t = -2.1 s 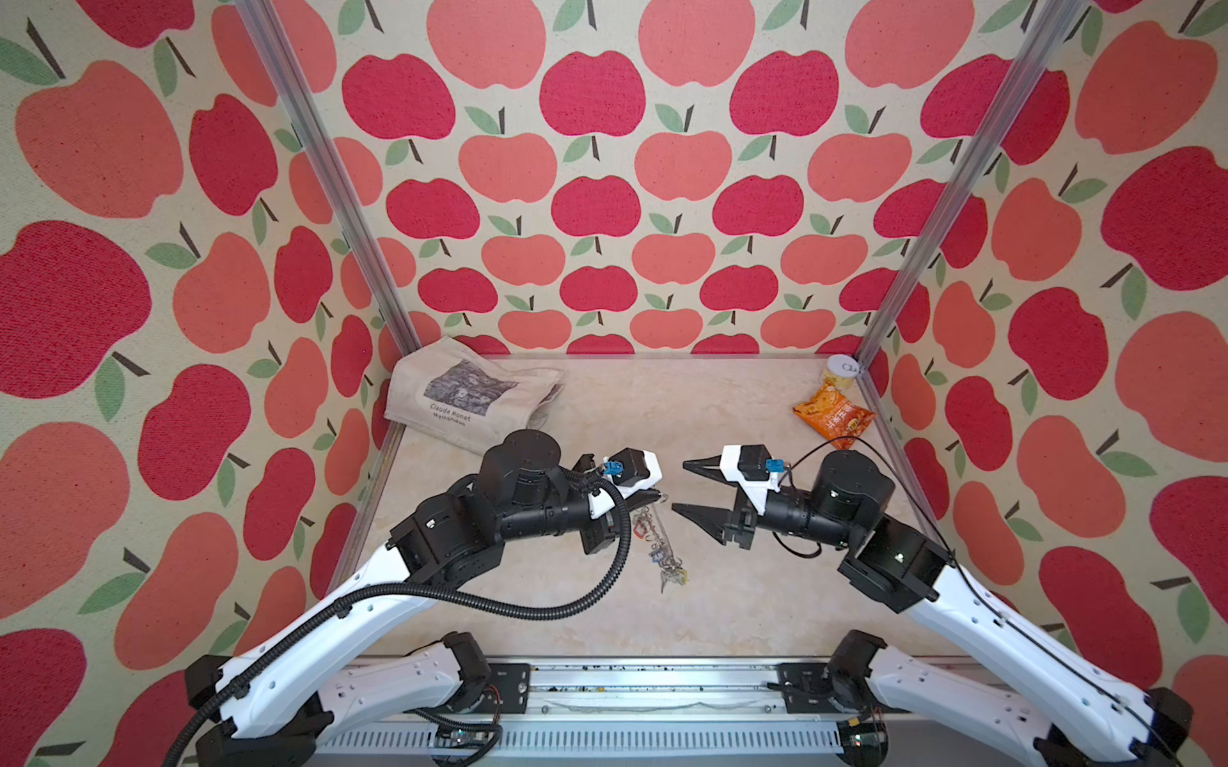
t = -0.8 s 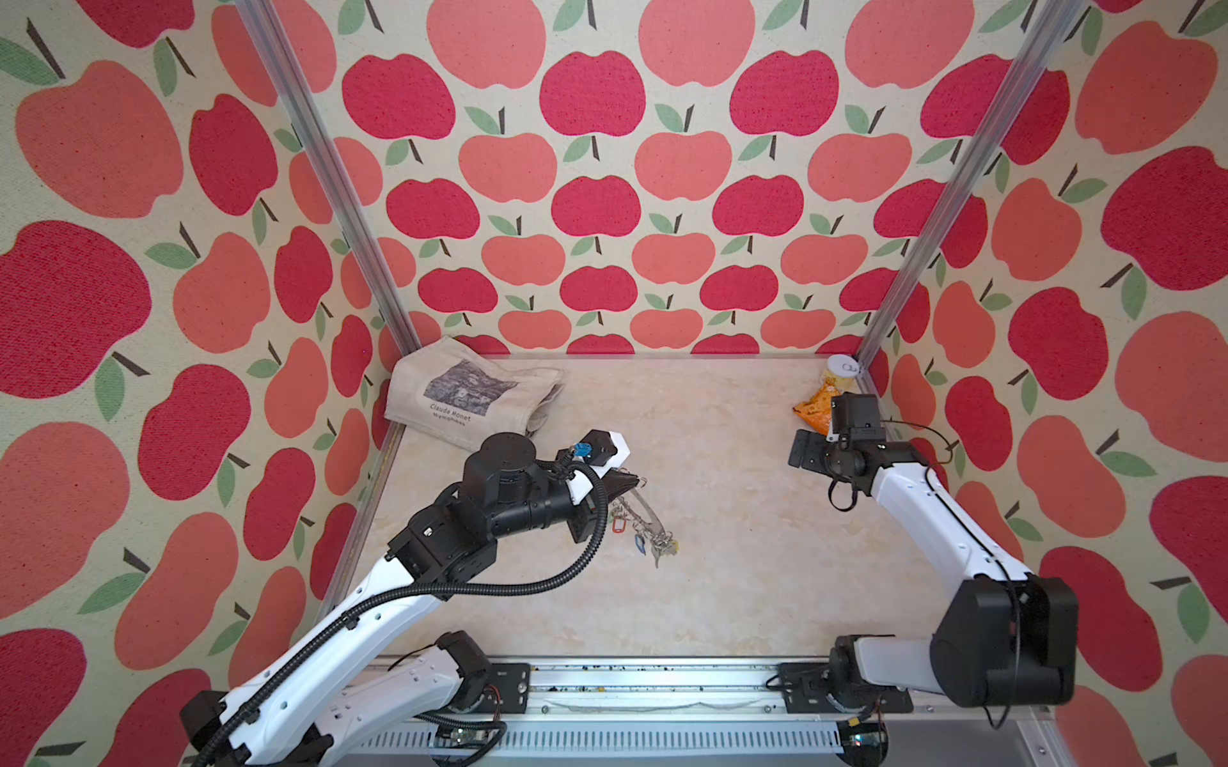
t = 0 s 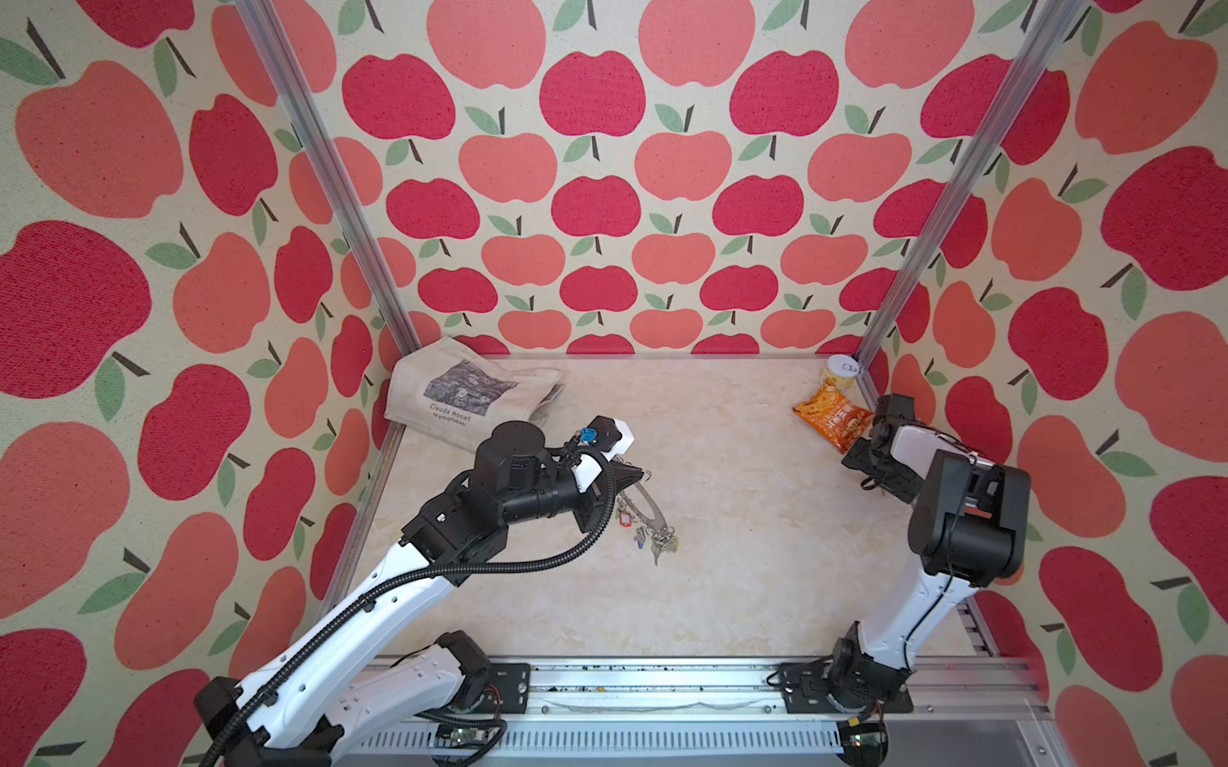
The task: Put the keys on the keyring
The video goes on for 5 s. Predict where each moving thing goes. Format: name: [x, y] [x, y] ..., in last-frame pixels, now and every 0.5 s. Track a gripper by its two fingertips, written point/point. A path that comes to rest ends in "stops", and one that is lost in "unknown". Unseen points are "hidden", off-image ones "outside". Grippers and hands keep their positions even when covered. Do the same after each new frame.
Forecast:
left gripper: [645, 470]/[645, 474] [647, 468]/[647, 472] [645, 466]/[645, 470] [642, 466]/[642, 470] [638, 466]/[638, 470] [633, 467]/[633, 471] [628, 469]/[628, 473] [624, 470]/[624, 474] [624, 470]/[624, 474] [621, 473]/[621, 477] [623, 481]/[623, 485]
right gripper: [852, 449]/[842, 464] [852, 441]/[842, 454] [849, 438]/[840, 453] [842, 437]/[833, 453] [832, 437]/[823, 454] [835, 448]/[830, 463] [839, 458]/[837, 472] [842, 466]/[842, 479] [836, 469]/[839, 478] [773, 482]/[777, 488] [698, 522]/[703, 529]

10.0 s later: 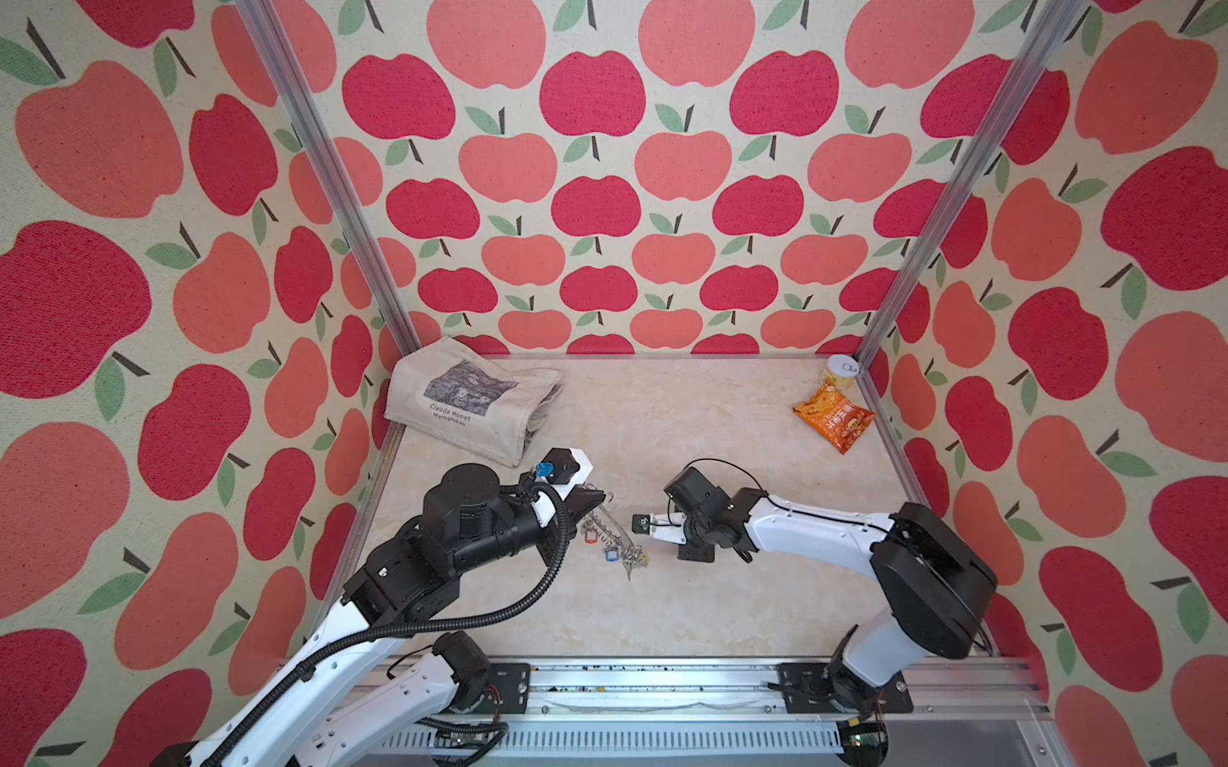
large metal keyring with keys: [610, 533] [612, 534] [622, 525] [637, 516] stops
key with yellow tag: hidden [697, 506] [680, 502] [671, 505] [656, 514] [655, 501] [651, 500] [652, 497] [650, 493] stops
left gripper: [606, 493]/[606, 497] [605, 491]/[605, 495] [617, 482]/[617, 486] [631, 473]/[631, 477] stops
right gripper: [677, 552]/[681, 556] [688, 510]/[689, 514] [682, 490]/[682, 495] [673, 492]/[673, 498] [660, 500]/[660, 506] [658, 492]/[658, 497] [655, 492]/[655, 496] [656, 488]/[656, 492] stops

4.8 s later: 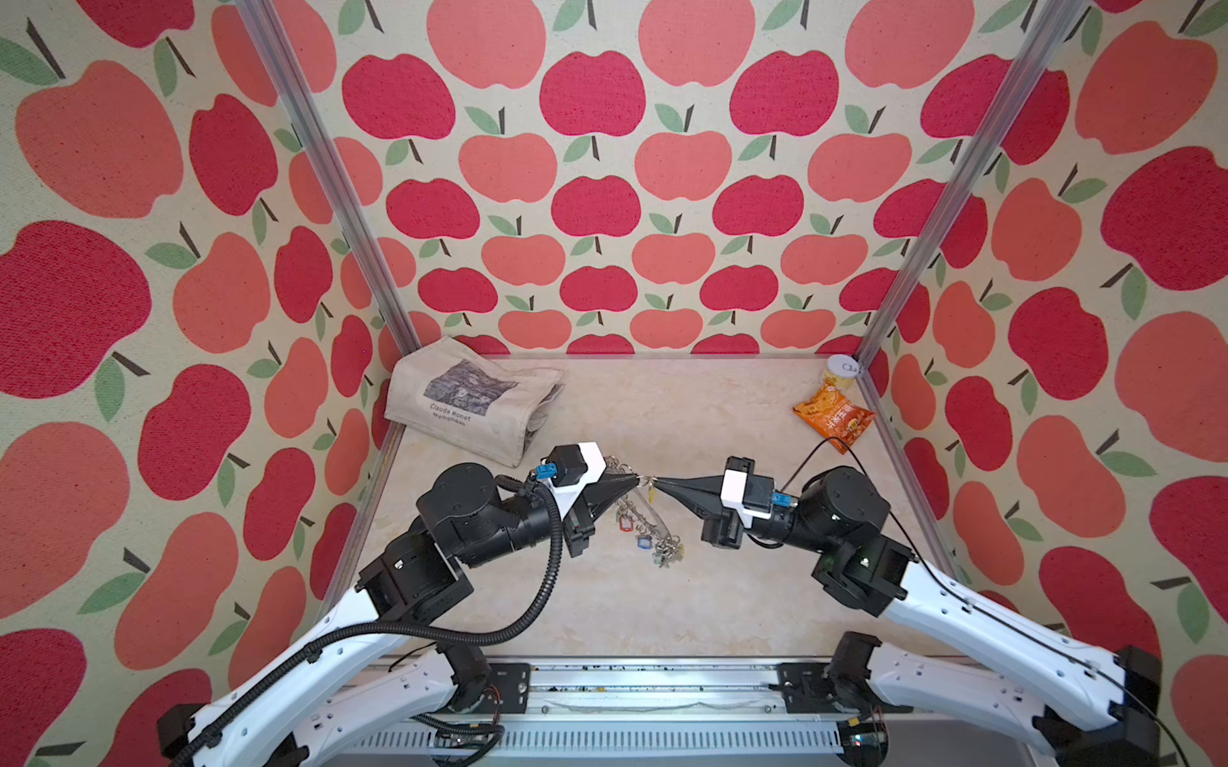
large metal keyring with keys: [643, 510] [642, 511] [641, 512] [641, 512] [639, 514] [637, 514] [638, 514] [637, 513] [636, 519] [635, 532] [634, 540]
key with yellow tag: [647, 489] [645, 490] [644, 491] [643, 491] [642, 491] [641, 493] [640, 493] [640, 494] [645, 502] [648, 521] [649, 532]
left gripper: [639, 476]/[639, 479] [639, 476]/[639, 480] [639, 477]/[639, 481] [637, 477]/[637, 481] [637, 478]/[637, 482] [635, 479]/[635, 483] [635, 478]/[635, 482] [635, 479]/[635, 482] [637, 484]/[637, 488] [642, 493]/[642, 497] [648, 499]/[648, 503]
right gripper: [652, 481]/[652, 485] [650, 481]/[650, 485] [650, 482]/[650, 486] [648, 483]/[648, 487] [646, 483]/[646, 487] [645, 485]/[645, 489] [645, 484]/[645, 488] [642, 483]/[642, 487] [643, 490]/[643, 494] [644, 504]/[644, 508] [648, 516]/[648, 520]

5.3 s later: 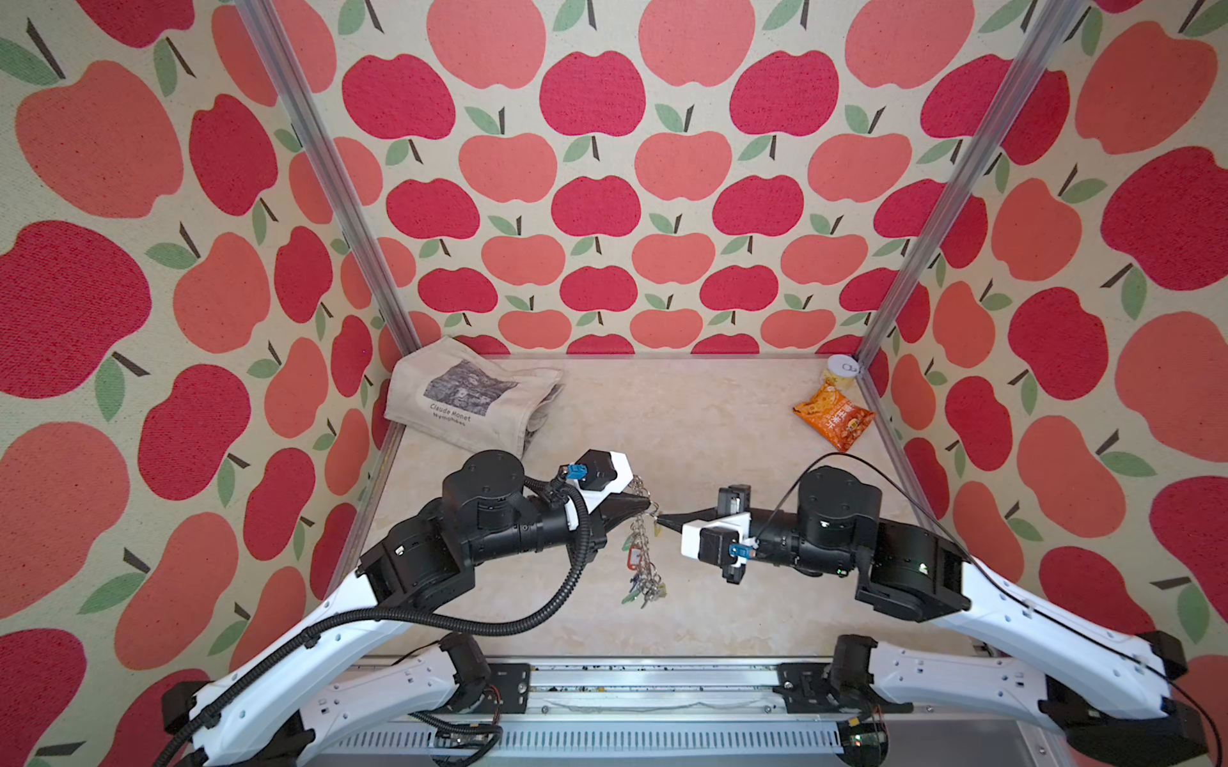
left gripper: [650, 500]/[650, 504] [652, 500]/[652, 504] [645, 489]/[645, 493] [650, 495]/[650, 499] [650, 495]/[650, 499] [651, 497]/[651, 500] [647, 492]/[649, 503] [633, 479]/[642, 508] [643, 474]/[651, 507] [651, 486]/[656, 508] [658, 498]/[660, 508]
right gripper: [656, 516]/[656, 520] [662, 516]/[662, 520] [664, 516]/[664, 564] [693, 458]/[687, 481] [673, 477]/[671, 496] [661, 489]/[660, 506] [655, 496]/[655, 508] stops

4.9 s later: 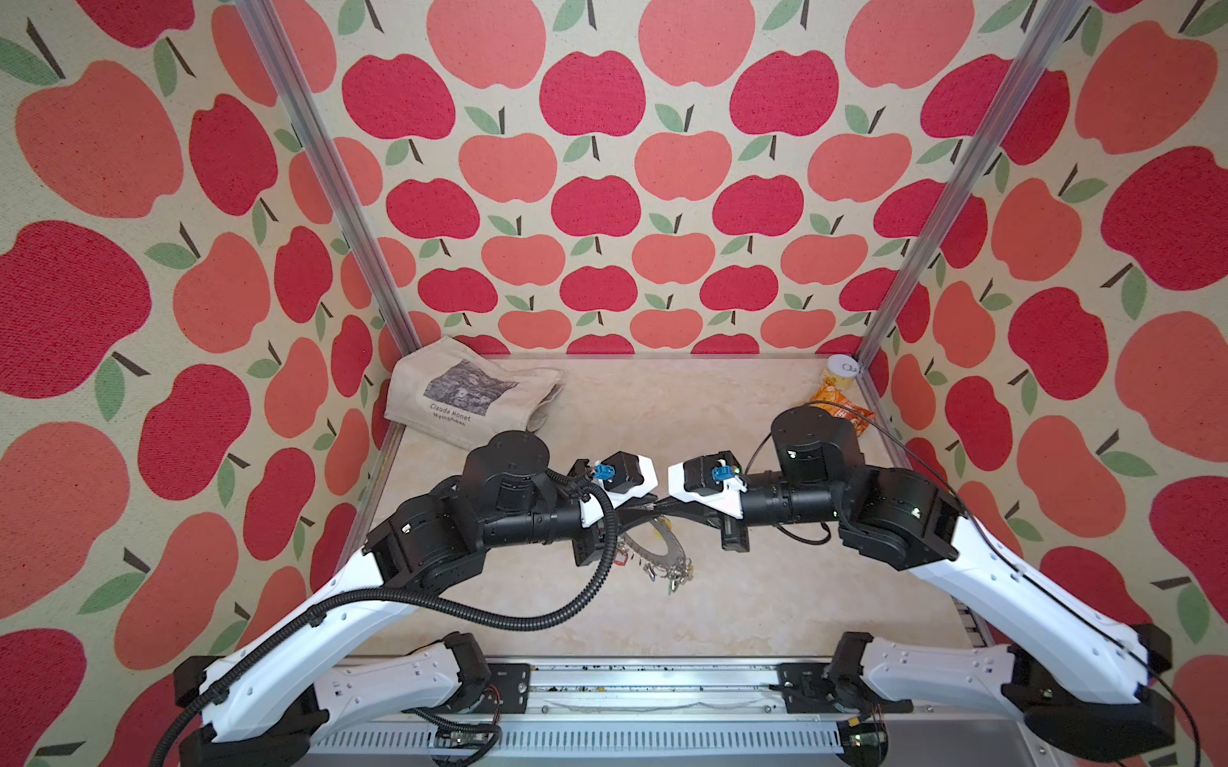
left gripper: [658, 497]/[660, 508] [658, 502]/[660, 506] [653, 504]/[653, 508] [654, 500]/[654, 504] [654, 490]/[654, 494] [651, 476]/[651, 480] [652, 485]/[652, 489] [652, 487]/[652, 490] [650, 485]/[650, 489] [633, 456]/[645, 493] [639, 470]/[654, 502]
right gripper: [654, 502]/[654, 506] [652, 506]/[652, 510] [661, 490]/[661, 516] [658, 489]/[659, 511] [650, 492]/[652, 506] [651, 486]/[651, 515] [662, 474]/[660, 497] [656, 479]/[656, 498] stops

